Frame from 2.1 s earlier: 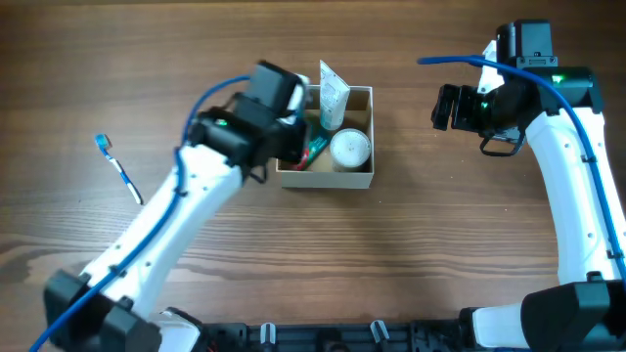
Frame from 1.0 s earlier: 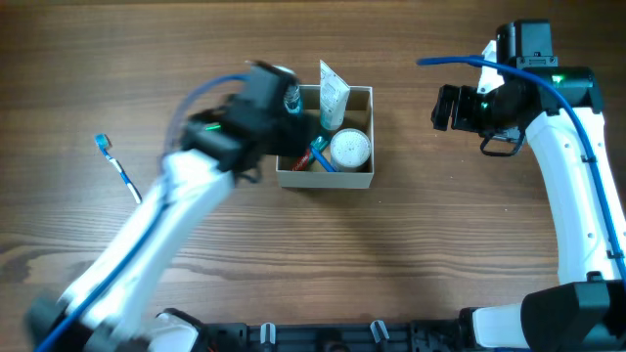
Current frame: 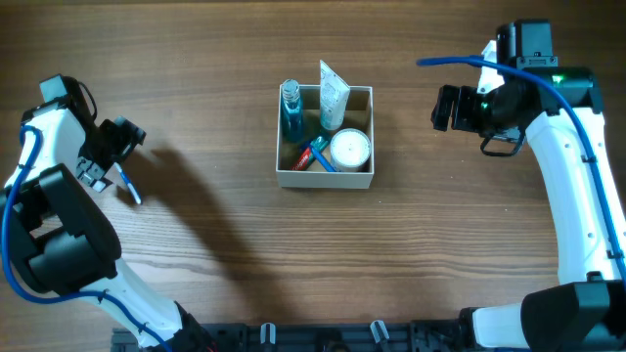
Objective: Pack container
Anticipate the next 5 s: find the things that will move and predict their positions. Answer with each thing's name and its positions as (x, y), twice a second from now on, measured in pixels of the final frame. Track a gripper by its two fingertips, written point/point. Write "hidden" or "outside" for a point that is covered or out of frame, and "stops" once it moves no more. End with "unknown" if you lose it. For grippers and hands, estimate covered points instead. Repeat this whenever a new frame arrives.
blue and white toothbrush: (118, 168) (118, 168) (126, 171) (165, 152) (244, 118) (295, 121) (311, 132) stops
robot's left gripper: (112, 180)/(141, 145) (120, 183)/(141, 159) (132, 174)/(132, 174) (154, 149)/(154, 149) (264, 132)/(264, 132) (302, 126)/(302, 126) (307, 134)/(316, 135) (270, 134)/(320, 135) (158, 117)/(204, 92) (139, 138)/(184, 109) (136, 209)/(184, 186)
robot's right gripper: (435, 116)/(486, 125) (435, 116)/(486, 125) (435, 116)/(486, 125) (435, 116)/(486, 125) (469, 112)/(518, 131) (497, 114)/(543, 139) (496, 114)/(542, 140) (475, 112)/(522, 130) (425, 63)/(476, 65) (437, 82)/(493, 83) (441, 205)/(495, 202)

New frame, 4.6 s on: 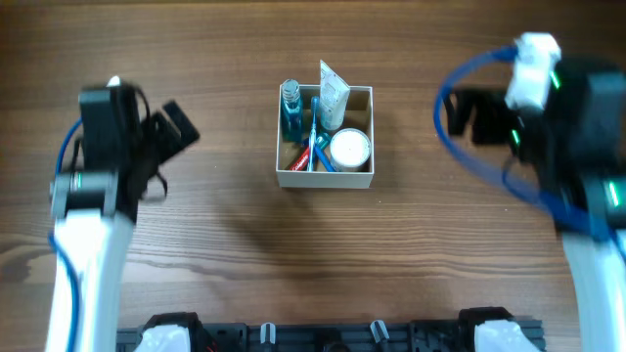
robot's left gripper: (138, 146)/(184, 118) (137, 218)/(185, 195) (141, 232)/(189, 209) (141, 233)/(189, 209) (142, 233)/(189, 210) (142, 233)/(189, 210) (142, 233)/(189, 210) (146, 238)/(192, 218) (144, 182)/(198, 179) (164, 187)/(213, 186) (164, 187)/(213, 186)
robot's right gripper: (447, 92)/(506, 92) (438, 215)/(490, 213) (437, 221)/(488, 219) (450, 220)/(508, 210) (439, 180)/(499, 167) (429, 188)/(484, 174) stops

